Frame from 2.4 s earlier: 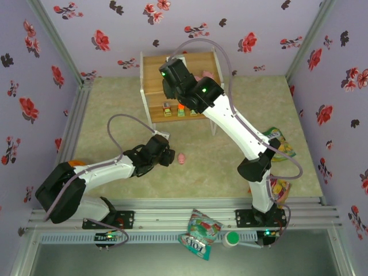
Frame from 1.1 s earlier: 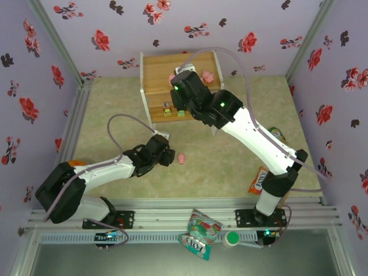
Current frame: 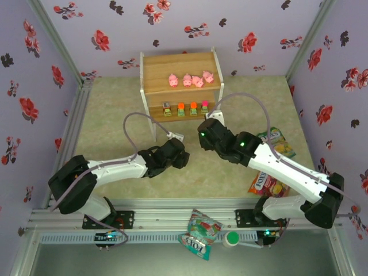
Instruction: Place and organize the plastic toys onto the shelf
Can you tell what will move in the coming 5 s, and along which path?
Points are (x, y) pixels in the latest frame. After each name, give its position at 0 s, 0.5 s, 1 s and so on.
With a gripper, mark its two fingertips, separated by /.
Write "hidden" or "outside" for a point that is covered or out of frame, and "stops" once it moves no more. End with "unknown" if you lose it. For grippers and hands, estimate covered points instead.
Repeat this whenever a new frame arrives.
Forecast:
robot's left gripper: (173, 151)/(186, 155) (174, 153)/(187, 155) (176, 153)/(189, 155) (175, 155)/(188, 157) (176, 157)/(188, 158) (176, 158)/(187, 159) stops
robot's right gripper: (205, 134)/(217, 132) (214, 144)/(226, 143) (218, 149)/(230, 149) (219, 152)/(231, 151) stops

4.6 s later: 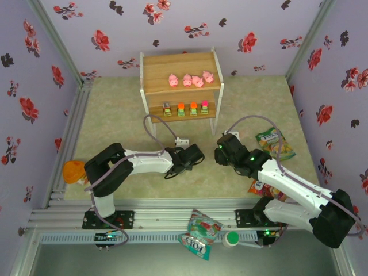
robot's left gripper: (179, 159)/(185, 159) (177, 158)/(183, 158) (175, 147)/(181, 148) (172, 133)/(179, 133) (165, 118)/(172, 119) (158, 101)/(166, 102) (156, 85)/(164, 86) (153, 81)/(161, 81) (154, 81)/(161, 81) (154, 81)/(163, 81) (154, 81)/(165, 81)
robot's right gripper: (220, 152)/(229, 152) (219, 152)/(229, 152) (219, 152)/(228, 151) (217, 152)/(226, 152) (214, 158)/(223, 157) stops

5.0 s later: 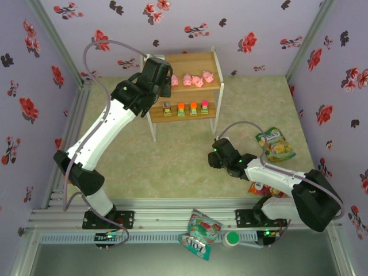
robot's left gripper: (154, 81)/(165, 81) (153, 80)/(164, 80) (147, 79)/(159, 79) (139, 92)/(155, 93) (133, 108)/(158, 110) (134, 117)/(158, 120) (117, 120)/(141, 119) (109, 123)/(132, 121) (101, 126)/(123, 124) (100, 127)/(121, 126) (101, 129)/(121, 128)
robot's right gripper: (212, 157)/(221, 156) (212, 157)/(221, 156) (212, 157)/(222, 156) (212, 155)/(224, 154) (213, 151)/(230, 150) (215, 149)/(236, 149) (221, 147)/(241, 149) (232, 140)/(254, 143) (249, 132)/(271, 139) (255, 129)/(277, 136) (253, 128)/(274, 133)

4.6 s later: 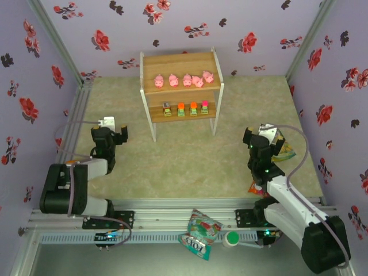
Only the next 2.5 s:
robot's right gripper: (254, 129)/(276, 136) (254, 127)/(276, 133) (251, 125)/(271, 130) (250, 128)/(269, 132) (248, 125)/(268, 129) (248, 125)/(268, 129)

